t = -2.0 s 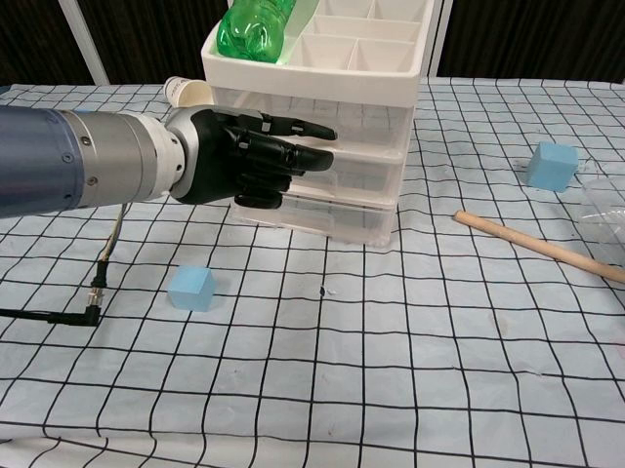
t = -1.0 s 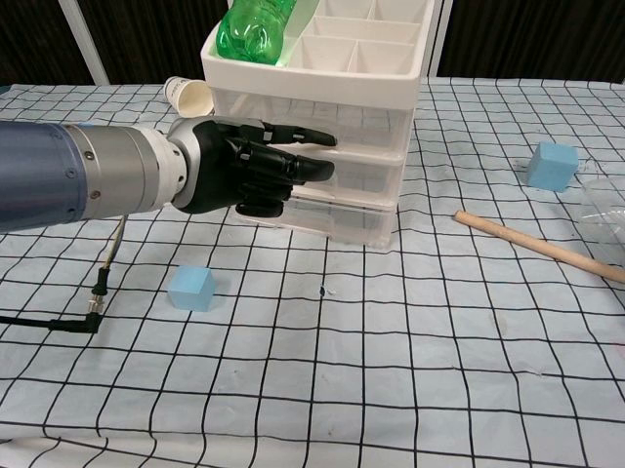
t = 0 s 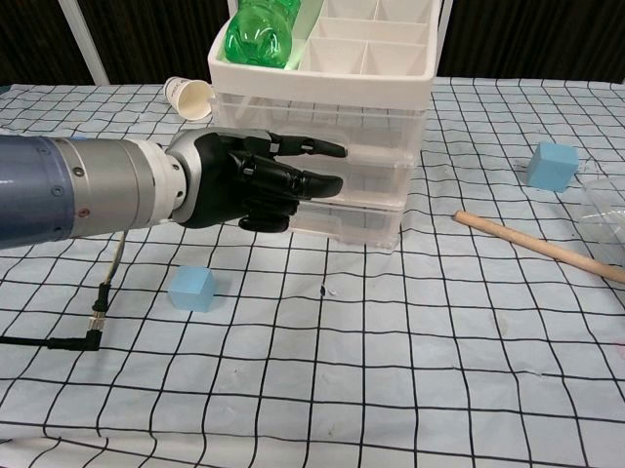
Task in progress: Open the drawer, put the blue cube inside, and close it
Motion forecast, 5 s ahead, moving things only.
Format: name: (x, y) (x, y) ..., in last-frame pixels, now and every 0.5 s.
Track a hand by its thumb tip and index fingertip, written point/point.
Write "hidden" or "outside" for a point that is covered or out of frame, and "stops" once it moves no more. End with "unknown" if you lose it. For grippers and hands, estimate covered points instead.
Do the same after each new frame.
clear plastic drawer: (320, 124) (312, 135) (312, 135) (312, 135) (312, 135) (307, 144) (300, 154) stops
black and silver robot hand: (341, 184)/(346, 153) (310, 203)/(321, 165) (235, 231)/(266, 166) (197, 168)/(234, 74) (210, 179)/(241, 108) (214, 182)/(239, 141) (201, 186)/(232, 135) (163, 197)/(196, 76) (45, 198)/(83, 95) (58, 279)/(97, 204) (147, 298)/(175, 242)

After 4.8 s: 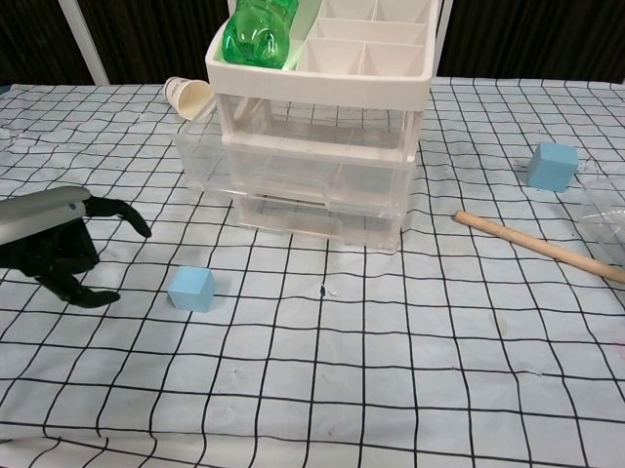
light blue cube: (191, 289) (191, 290) (190, 295) (160, 247) (148, 129) (212, 73) (302, 162) (300, 167) stops
black and silver robot hand: (119, 295)/(149, 235) (178, 303)/(200, 254) (187, 309)/(202, 274) (159, 261)/(174, 228) (147, 146)/(161, 100) (212, 90)/(223, 41) (279, 144)/(293, 85) (220, 105)/(212, 87) (145, 175)/(126, 167) (177, 231)/(159, 224) (242, 248)/(227, 242)

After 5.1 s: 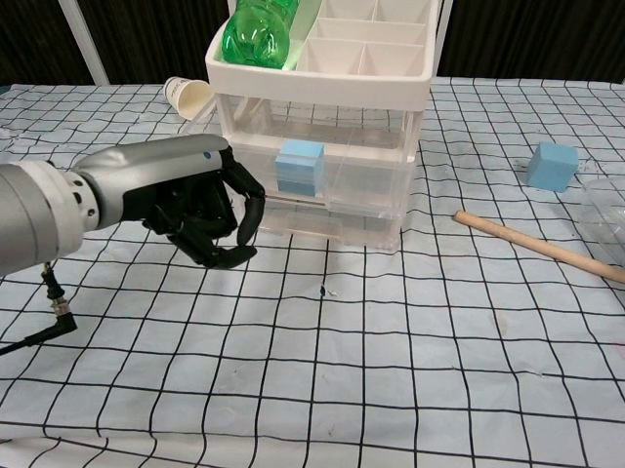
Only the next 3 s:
light blue cube: (300, 168) (302, 163) (311, 144) (318, 128) stops
clear plastic drawer: (298, 157) (300, 153) (309, 138) (318, 121) stops
black and silver robot hand: (256, 251)/(241, 244) (302, 250)/(289, 243) (311, 227)/(301, 221) (316, 205)/(308, 199) (300, 203)/(291, 198) (91, 175)/(107, 146) outside

